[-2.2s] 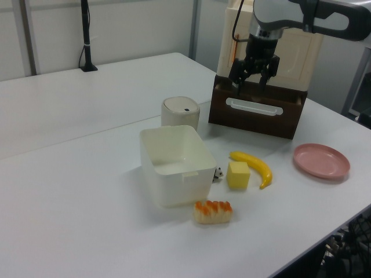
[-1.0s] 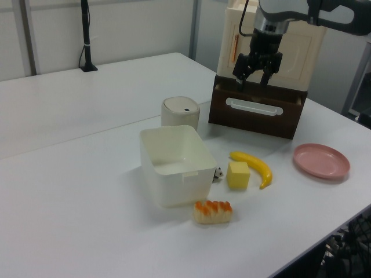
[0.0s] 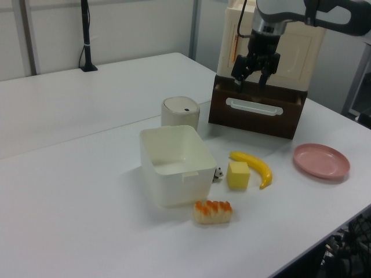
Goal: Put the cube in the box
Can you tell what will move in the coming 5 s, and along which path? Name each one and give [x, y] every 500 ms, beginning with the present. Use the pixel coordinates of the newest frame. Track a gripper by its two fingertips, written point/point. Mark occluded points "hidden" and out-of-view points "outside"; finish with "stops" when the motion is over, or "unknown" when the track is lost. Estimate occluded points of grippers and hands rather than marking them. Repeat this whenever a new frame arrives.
gripper: [260, 88]/[239, 92] [260, 86]/[240, 92] [259, 96]/[240, 102] [267, 111]/[243, 113] [259, 138]/[233, 137] [257, 149]/[231, 144] [243, 166]/[217, 162] [242, 165]/[216, 161] [243, 164]/[218, 160] [249, 166]/[223, 163] [251, 169]/[225, 166]

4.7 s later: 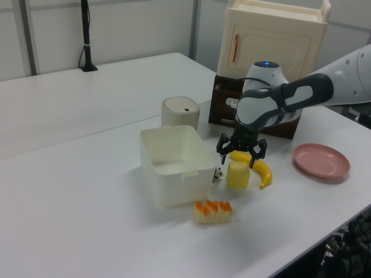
yellow cube: [238, 175] [238, 175] [238, 175] [238, 164] [231, 137] [211, 125] [194, 153] hidden hidden hidden hidden
gripper: [250, 167]/[224, 163] [252, 170]/[226, 167] [248, 176]/[230, 175] [246, 174]/[230, 174] [245, 139]/[229, 137] [219, 120]/[203, 118] [206, 130]/[181, 129] [209, 129]/[182, 129] [247, 100]/[221, 106] [265, 92]/[241, 97] [262, 96]/[238, 101]

